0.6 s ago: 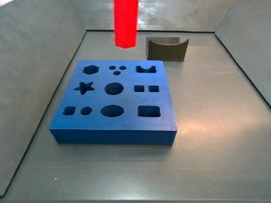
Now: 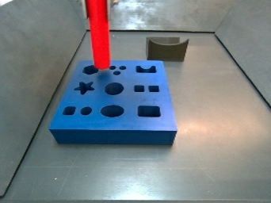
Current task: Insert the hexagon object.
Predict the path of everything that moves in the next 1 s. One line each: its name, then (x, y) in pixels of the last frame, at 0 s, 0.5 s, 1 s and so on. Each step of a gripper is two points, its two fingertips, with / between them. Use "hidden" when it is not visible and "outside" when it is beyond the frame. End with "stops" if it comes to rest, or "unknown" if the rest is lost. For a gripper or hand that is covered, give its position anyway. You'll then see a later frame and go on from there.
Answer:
red hexagonal peg: (100, 31) (86, 38) (82, 38)
robot gripper: (86, 18)/(109, 20) (71, 28)/(93, 27) (68, 28)/(89, 28)

